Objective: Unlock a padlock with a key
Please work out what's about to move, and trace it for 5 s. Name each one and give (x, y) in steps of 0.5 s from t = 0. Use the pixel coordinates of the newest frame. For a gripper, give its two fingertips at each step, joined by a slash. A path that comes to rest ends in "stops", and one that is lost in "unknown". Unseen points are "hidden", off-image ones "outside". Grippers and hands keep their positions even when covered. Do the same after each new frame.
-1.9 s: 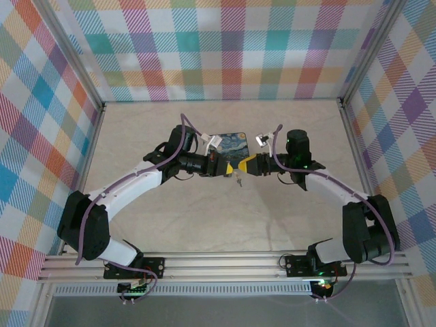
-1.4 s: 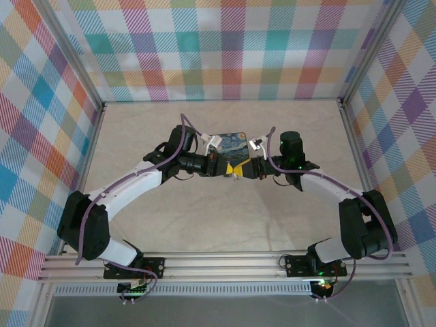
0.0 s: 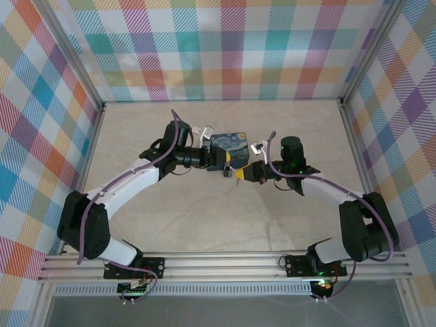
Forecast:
blue painted tin box: (226, 151) (226, 151) (226, 151) (226, 151) (226, 151) (223, 150) (220, 149) (217, 150) (215, 154) (213, 154) (210, 153)
small black padlock: (228, 172) hidden hidden hidden hidden hidden hidden (221, 158) (220, 161) (218, 161) (215, 160)
silver keys on a ring: (236, 176) (256, 174) (259, 174) (258, 174) (256, 175) (251, 179) (246, 183) (238, 183) (231, 175) (229, 173) (228, 172)
robot's left gripper: (223, 158)/(230, 158) (219, 170)/(232, 168) (222, 174)/(235, 174) (226, 170)/(236, 170) (225, 169)/(232, 169) (230, 167)/(236, 168) (226, 166)/(232, 165) (223, 160)/(229, 156) (220, 162)/(226, 158) stops
robot's right gripper: (235, 172)/(235, 172) (255, 169)/(255, 169) (261, 171)/(261, 171) (259, 172)/(259, 172) (258, 172)/(258, 172) (254, 177)/(254, 177) (248, 185)/(248, 185) (239, 182)/(239, 182) (230, 173)/(230, 173) (229, 170)/(229, 170) (227, 166)/(227, 166)

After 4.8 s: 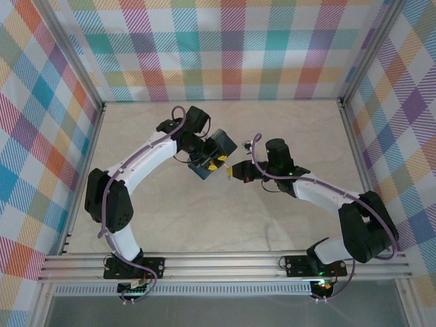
blue painted tin box: (213, 154) (207, 152) (204, 152) (204, 153) (203, 153) (203, 153) (203, 153) (203, 154) (203, 157) (204, 155) (201, 155)
small black padlock: (217, 161) (212, 159) (209, 160) (209, 161) (209, 161) (209, 161) (209, 160) (209, 161) (210, 166) (212, 165) (207, 164)
silver keys on a ring: (228, 172) (227, 172) (223, 173) (221, 173) (220, 172) (220, 171) (220, 171) (219, 172) (219, 175) (218, 171) (211, 171)
robot's left gripper: (219, 163)/(224, 158) (214, 160)/(219, 155) (212, 160)/(217, 156) (210, 163)/(216, 158) (211, 162)/(216, 158) (211, 162)/(217, 157) (211, 162)/(217, 157) (212, 163)/(217, 158) (212, 167)/(217, 162) (215, 166)/(220, 162) (210, 164)/(215, 159)
robot's right gripper: (228, 168)/(228, 168) (228, 168)/(228, 168) (222, 171)/(222, 171) (221, 169)/(221, 169) (220, 169)/(221, 169) (219, 168)/(219, 168) (219, 168)/(219, 168) (218, 169)/(218, 169) (219, 171)/(219, 171) (217, 167)/(217, 167) (209, 166)/(213, 165)

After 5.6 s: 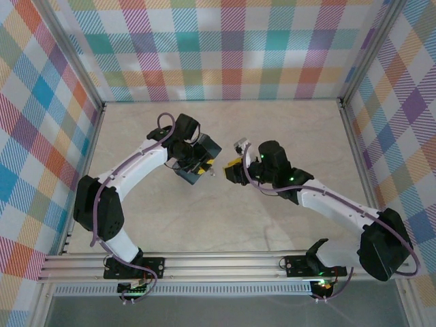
blue painted tin box: (198, 159) (198, 158) (198, 158) (199, 158) (199, 158) (200, 157) (200, 155) (202, 154) (206, 157) (206, 160) (203, 160)
robot's left gripper: (206, 166)/(211, 161) (206, 166)/(211, 161) (207, 165)/(212, 160) (207, 165)/(213, 160) (208, 165)/(213, 160) (209, 164)/(214, 159) (209, 163)/(214, 158) (211, 160)/(216, 155) (213, 161)/(218, 156) (211, 163)/(216, 158) (209, 162)/(214, 157)
robot's right gripper: (223, 167)/(228, 163) (211, 175)/(215, 167) (209, 168)/(212, 162) (215, 174)/(219, 166) (213, 169)/(217, 163) (212, 168)/(215, 162) (213, 164)/(214, 162) (216, 160)/(218, 158) (220, 163)/(221, 162) (224, 166)/(233, 160) (217, 166)/(226, 162)

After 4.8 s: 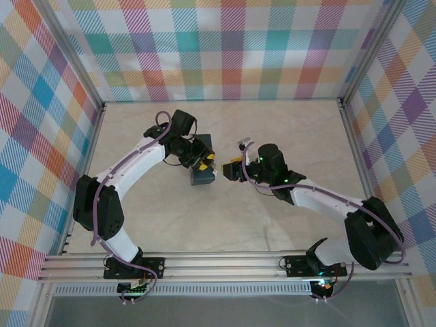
blue painted tin box: (202, 160) (205, 161) (206, 161) (211, 170) (221, 171) stops
small black padlock: (206, 161) (206, 161) (206, 161) (221, 168) (229, 165) (229, 163) (227, 161) (227, 161) (227, 161) (228, 161) (224, 159)
silver keys on a ring: (214, 168) (213, 167) (213, 168) (223, 176) (229, 174) (230, 172) (232, 171) (232, 171) (232, 172) (232, 172) (228, 171)
robot's left gripper: (209, 162)/(214, 157) (209, 162)/(214, 157) (209, 162)/(214, 157) (197, 163)/(208, 154) (195, 157)/(207, 152) (198, 156)/(208, 151) stops
robot's right gripper: (222, 163)/(231, 159) (211, 163)/(219, 159) (208, 161)/(210, 160) (216, 165)/(217, 164) (226, 163)/(227, 163) (225, 161)/(229, 162) (234, 156)/(243, 156) (222, 161)/(231, 155) (224, 164)/(232, 156) (227, 160)/(232, 157) (220, 157)/(223, 156)

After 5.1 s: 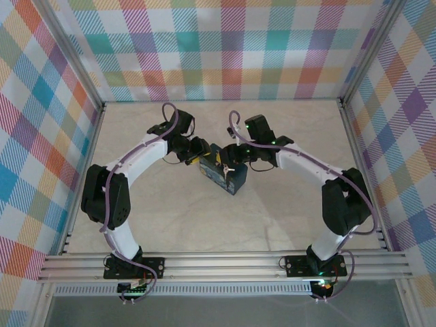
blue painted tin box: (223, 169) (222, 169) (222, 169) (222, 169) (222, 169) (221, 169) (220, 168) (219, 168) (218, 166) (216, 161) (216, 160)
small black padlock: (223, 158) (236, 146) (268, 166) (269, 176) stops
silver keys on a ring: (227, 170) (238, 157) (269, 174) (274, 182) stops
robot's left gripper: (200, 157)/(209, 152) (195, 157)/(206, 151) (188, 150)/(199, 143) (184, 148)/(195, 141) (180, 148)/(191, 141) (179, 150)/(190, 143) (179, 151)/(190, 143) stops
robot's right gripper: (219, 155)/(223, 155) (234, 145)/(238, 145) (266, 165)/(270, 166) (268, 170)/(278, 172) (232, 163)/(250, 153) (226, 169)/(243, 156) (223, 167)/(239, 154) (223, 172)/(237, 158) (222, 170)/(233, 160) (219, 159)/(229, 161) (221, 162)/(236, 164)

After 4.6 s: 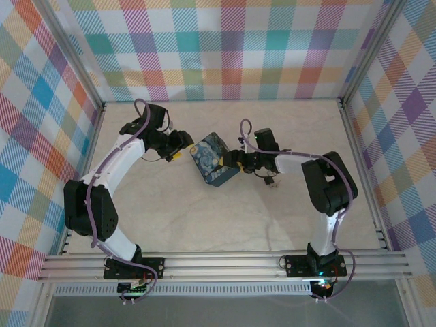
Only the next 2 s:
robot's left gripper: (181, 151)/(192, 144) (179, 151)/(191, 145) (159, 150)/(176, 152) (152, 162)/(167, 164) (141, 159)/(163, 159)
robot's right gripper: (220, 162)/(230, 165) (223, 161)/(239, 162) (265, 146)/(287, 144) (288, 163)/(311, 164) (290, 158)/(313, 159)

